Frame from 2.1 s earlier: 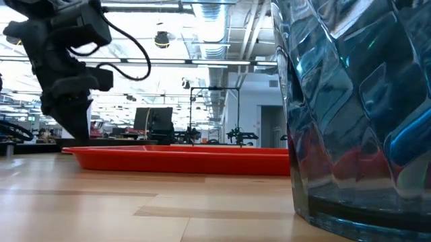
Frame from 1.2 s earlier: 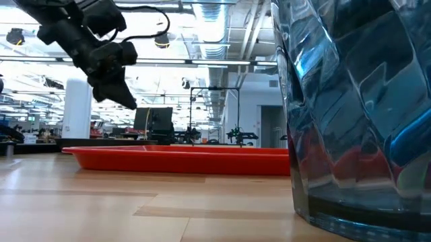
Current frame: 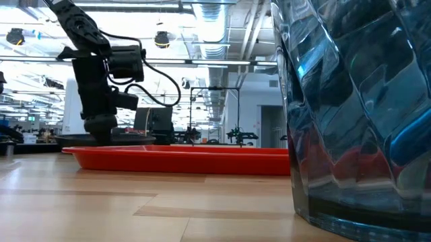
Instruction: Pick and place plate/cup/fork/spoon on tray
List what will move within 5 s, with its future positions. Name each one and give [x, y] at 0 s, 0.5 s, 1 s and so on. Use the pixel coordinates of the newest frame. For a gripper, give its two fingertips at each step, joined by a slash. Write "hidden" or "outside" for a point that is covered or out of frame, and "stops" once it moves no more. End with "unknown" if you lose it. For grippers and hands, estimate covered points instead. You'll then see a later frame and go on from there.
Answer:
dark round plate: [105, 141] [135, 117] [173, 111] [202, 119] [214, 130] [211, 138] [209, 138] [215, 136] [216, 136] [216, 138] [215, 144]
robot's left gripper: [107, 148]/[107, 149] [132, 114]/[132, 114] [170, 89]/[170, 89] [198, 108]/[198, 108] [201, 133]/[201, 133] [199, 138]/[199, 138] [205, 137]/[205, 137] [209, 135]/[209, 135] [212, 135]/[212, 135] [214, 135]/[214, 135] [213, 148]/[213, 148]

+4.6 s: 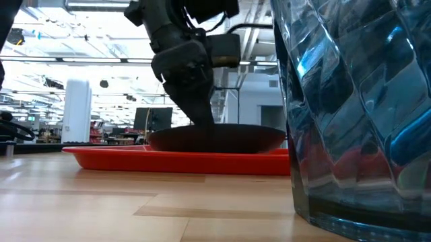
dark round plate: [216, 139] [215, 145] stops
blue textured glass cup: [376, 91] [376, 91] [376, 91] [376, 91] [376, 91] [376, 91] [375, 91] [356, 91] [311, 93] [265, 95] [252, 95]
robot's left gripper: [214, 138]/[214, 138] [212, 148]/[212, 148] [215, 144]/[215, 144] [217, 107]/[215, 105] [170, 82]/[169, 82] [182, 51]/[182, 51] [164, 32]/[164, 32] [172, 17]/[172, 17] outside outside outside
robot's right gripper: [290, 107]/[290, 107] [290, 107]/[290, 107] [290, 107]/[290, 107] [290, 102]/[290, 103] [291, 86]/[291, 86] [330, 40]/[330, 40] outside outside [315, 1]/[312, 3] outside outside

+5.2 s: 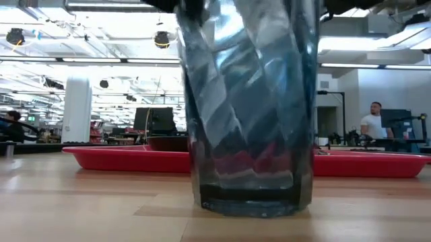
blue textured glass cup: [250, 94] [215, 98] [176, 96] [154, 106] [164, 126] [165, 129] stops
robot's left gripper: [204, 19]/[178, 7] [190, 35]/[189, 34] [163, 21]/[163, 21] [167, 86]/[167, 86] [176, 113]/[176, 113] [174, 114]/[175, 114] [172, 115]/[174, 115] [181, 100]/[184, 99] [195, 43]/[195, 42] outside outside
robot's right gripper: outside outside [301, 3]/[301, 3] [297, 7]/[296, 7] [296, 5]/[295, 6] [297, 4]/[296, 5] [297, 4]/[296, 5] [297, 7]/[297, 7] [328, 43]/[328, 44] outside [423, 180]/[422, 180]

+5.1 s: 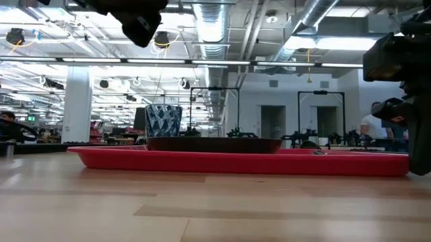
robot's left gripper: [165, 0]/[165, 0] [22, 64]/[21, 63] outside outside outside outside outside outside outside outside [107, 46]/[107, 46]
robot's right gripper: [422, 180]/[421, 180] [424, 137]/[423, 137] [408, 125]/[407, 125] [407, 121]/[405, 122] [401, 119]/[399, 120] [397, 110]/[395, 110] [397, 110]/[395, 110] [393, 109]/[391, 110] [392, 108]/[390, 109] [392, 108]/[390, 109] [354, 74]/[353, 76]

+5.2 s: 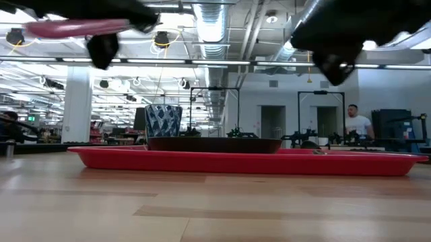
pink-handled fork: [86, 28] [178, 28] [227, 20] [232, 29] [247, 21] [315, 101] [318, 132] [321, 143] [306, 149] [302, 154] [300, 155]
robot's left gripper: [157, 22]/[157, 22] [218, 16]/[218, 15] [241, 8]/[241, 8] [245, 5]/[245, 5] [242, 13]/[243, 1] [210, 24]/[209, 7] [208, 23]/[208, 9] [208, 24]/[208, 11] [208, 25]/[208, 11] [208, 25]/[208, 11] [208, 29]/[208, 16]
robot's right gripper: [297, 41]/[295, 47] [241, 26]/[241, 51] [238, 6]/[236, 31] [235, 18]/[234, 24] [244, 10]/[244, 11] [295, 69]/[295, 69] [306, 113]/[306, 113] [307, 134]/[307, 135] [291, 147]/[292, 148] [286, 157]/[288, 158] [285, 155]/[289, 159]

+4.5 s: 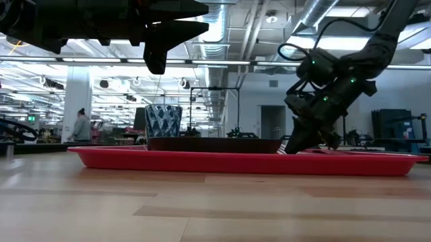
pink-handled fork: [302, 154] [300, 155] [297, 156] [294, 156] [291, 156] [291, 156] [291, 156] [291, 156] [290, 156] [287, 156] [286, 156]
robot's left gripper: [208, 25]/[208, 11] [208, 29]/[208, 16] [212, 32]/[212, 32] [216, 59]/[216, 59] [203, 52]/[203, 52] [199, 55]/[199, 55] [199, 55]/[199, 55] [197, 47]/[197, 47] [196, 49]/[196, 49] stops
robot's right gripper: [286, 157]/[288, 158] [285, 155]/[289, 159] [287, 142]/[290, 144] [274, 145]/[275, 145] [266, 144]/[266, 144] [271, 148]/[271, 148] [275, 146]/[276, 146] [291, 133]/[291, 133] [285, 157]/[285, 157] [283, 154]/[283, 154] [288, 158]/[288, 158]

